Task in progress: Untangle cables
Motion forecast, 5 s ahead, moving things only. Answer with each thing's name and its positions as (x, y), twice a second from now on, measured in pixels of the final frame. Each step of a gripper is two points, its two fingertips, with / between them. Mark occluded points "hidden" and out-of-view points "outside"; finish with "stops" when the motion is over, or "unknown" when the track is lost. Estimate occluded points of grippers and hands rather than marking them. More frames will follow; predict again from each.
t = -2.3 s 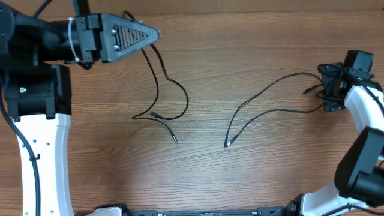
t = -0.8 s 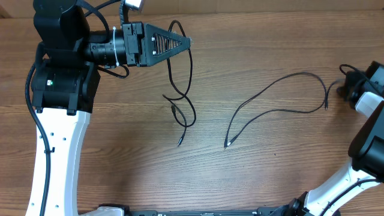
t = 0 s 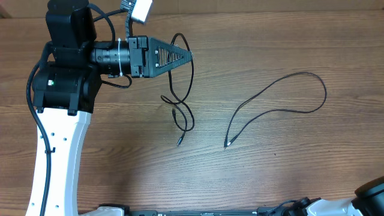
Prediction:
long black cable: (181, 92) (181, 92) (177, 94) (172, 97) (178, 108) (193, 123) (198, 122) (198, 120) (200, 115) (206, 115) (206, 115)
thin black USB cable: (274, 104) (274, 104) (274, 104) (274, 104) (274, 104) (274, 104) (274, 104) (274, 103) (277, 98) (299, 91) (307, 101)
robot's left gripper: (190, 56)/(191, 56) (191, 57)/(191, 58) (177, 55)/(178, 55) (173, 69)/(176, 69) (170, 72)/(173, 72) (170, 74)/(173, 74) stops
robot's right gripper: outside (362, 44)/(368, 61) (276, 72)/(293, 92) (273, 88)/(288, 112) (234, 89)/(255, 107) (230, 106)/(251, 123) (235, 123)/(255, 141) (242, 126)/(242, 126) (245, 95)/(246, 95) (331, 48)/(331, 48) outside

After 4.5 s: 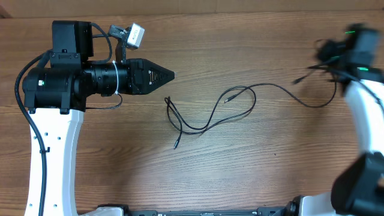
long black cable: (206, 115) (206, 115) (206, 115) (206, 115) (206, 115) (206, 115) (206, 115) (203, 113) (199, 105) (196, 101) (196, 101)
thin black USB cable: (299, 91) (307, 101) (313, 104) stops
robot's left gripper: (170, 75)/(173, 75) (170, 76)/(174, 75) (170, 78)/(174, 77) (170, 80)/(174, 79) (170, 84)/(174, 84) (170, 86)/(174, 86) (170, 86)/(174, 86) (170, 86)/(174, 86) (170, 86)/(174, 85) (167, 85)/(172, 85) (166, 85)/(171, 85)
robot's right gripper: (331, 48)/(331, 48) outside outside (283, 54)/(301, 76) (252, 87)/(275, 103) (243, 110)/(265, 120) (242, 117)/(258, 124) (242, 111)/(242, 111) (224, 64)/(224, 64) (238, 37)/(246, 40) (210, 76)/(234, 75)

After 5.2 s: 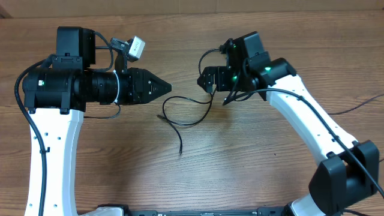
long black cable: (196, 101) (196, 101) (197, 102) (197, 102) (197, 102) (197, 102) (191, 108) (194, 110) (197, 110) stops
robot's right gripper: (201, 83)/(226, 82) (203, 101)/(225, 100) (205, 108)/(226, 97) (207, 107)/(225, 98) (210, 104)/(220, 98) (206, 105)/(217, 99) (199, 111)/(199, 111) (195, 116)/(210, 107) (203, 103)/(225, 95) (208, 106)/(231, 102) (206, 110)/(224, 107)

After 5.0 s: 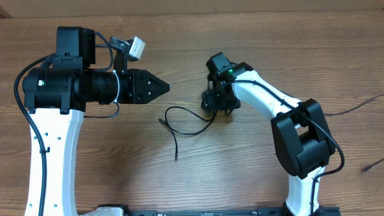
long black cable: (199, 110) (198, 111) (193, 112) (189, 113) (242, 72) (302, 47) (360, 79) (373, 96) (370, 98) stops
robot's left gripper: (162, 88)/(169, 87) (162, 90)/(169, 89) (160, 90)/(167, 90) (158, 90)/(165, 89) (157, 90)/(165, 90) (157, 90)/(165, 90) (157, 91)/(165, 90) (157, 92)/(165, 91) (157, 93)/(165, 91) (157, 98)/(165, 96) (157, 99)/(165, 97)
robot's right gripper: (206, 110)/(224, 107) (200, 114)/(218, 111) (213, 117)/(213, 117) (202, 98)/(202, 98) (231, 27)/(231, 27) (352, 2)/(352, 2) outside outside (314, 18)/(335, 39) (249, 65)/(262, 92) (227, 70)/(233, 95)

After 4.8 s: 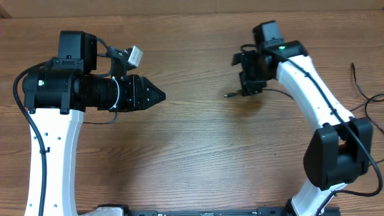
robot's right gripper: (232, 68)/(238, 91) (228, 70)/(233, 96) (228, 82)/(232, 101) (227, 84)/(232, 108) (228, 89)/(231, 101) (228, 92)/(228, 92) (271, 81)/(271, 83) (367, 88)/(366, 92) (290, 56)/(295, 75) (236, 68)/(249, 86) (240, 77)/(248, 89)

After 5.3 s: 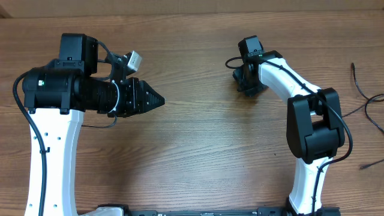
long black cable: (370, 98) (370, 98) (372, 105) (381, 133) (383, 143) (383, 143) hidden hidden hidden hidden hidden
thin black USB cable: (317, 103) (322, 101) (345, 103) (370, 112) (374, 112) (374, 112) (374, 112) hidden hidden hidden hidden
robot's left gripper: (155, 104)/(164, 102) (155, 105)/(163, 102) (153, 105)/(162, 103) (153, 105)/(162, 103) (152, 105)/(161, 103) (150, 81)/(156, 81) (80, 63)/(87, 62) (67, 101)/(75, 99) (52, 117)/(95, 104) (55, 120)/(97, 108) (50, 127)/(93, 115)
robot's right gripper: (241, 82)/(246, 89) (247, 83)/(247, 83) (315, 70)/(315, 70) outside outside outside outside (308, 12)/(356, 24) (332, 26)/(378, 44) (315, 26)/(357, 40) (305, 27)/(346, 40)

